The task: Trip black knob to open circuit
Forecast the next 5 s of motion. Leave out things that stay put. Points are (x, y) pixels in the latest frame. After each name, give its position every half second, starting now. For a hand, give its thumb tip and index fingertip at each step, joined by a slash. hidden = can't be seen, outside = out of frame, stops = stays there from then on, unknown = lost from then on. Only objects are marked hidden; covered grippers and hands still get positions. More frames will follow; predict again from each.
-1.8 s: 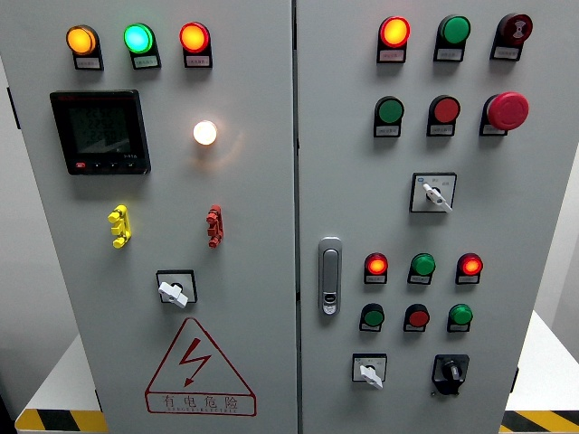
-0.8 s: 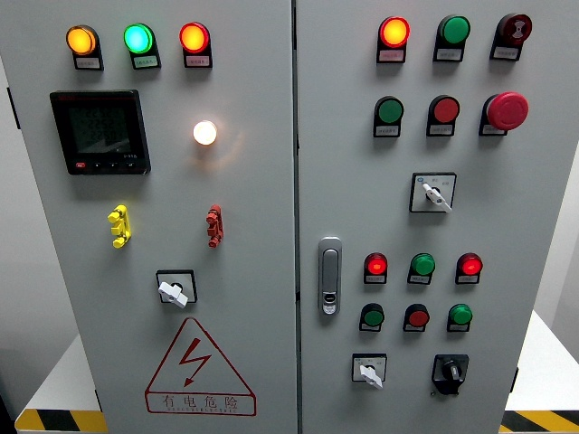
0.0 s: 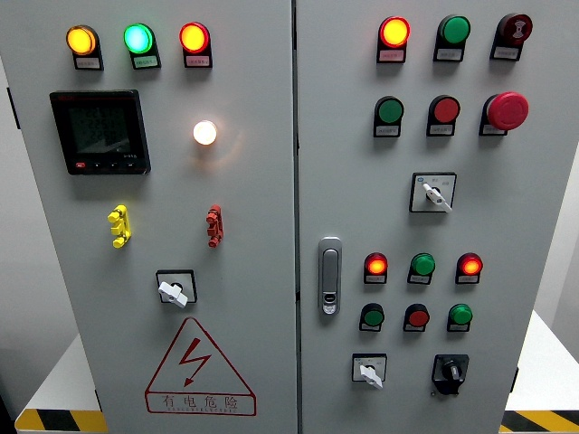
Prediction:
five-fingered robot hand: outside outside outside outside outside outside outside (467, 432)/(483, 416) (461, 432)/(477, 403) (454, 427)/(469, 392) (450, 425)/(462, 389)

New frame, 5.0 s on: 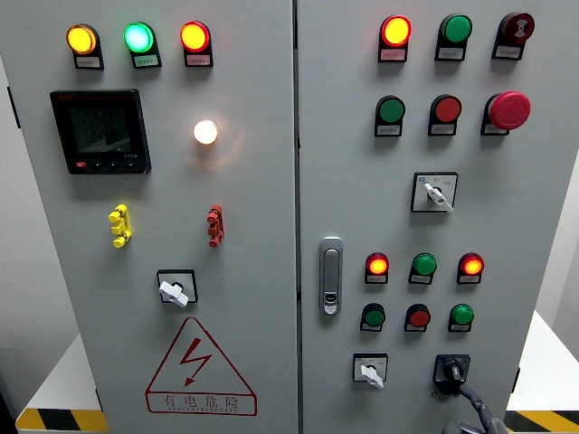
five-fingered robot hand: (450, 425)/(462, 389) (447, 426)/(460, 389) (444, 426)/(457, 389) (440, 425)/(454, 388) (437, 426)/(451, 390) (433, 426)/(448, 390) (431, 424)/(446, 388) (433, 423)/(448, 388) (440, 423)/(454, 389) (449, 431)/(458, 394) (457, 432)/(464, 408)

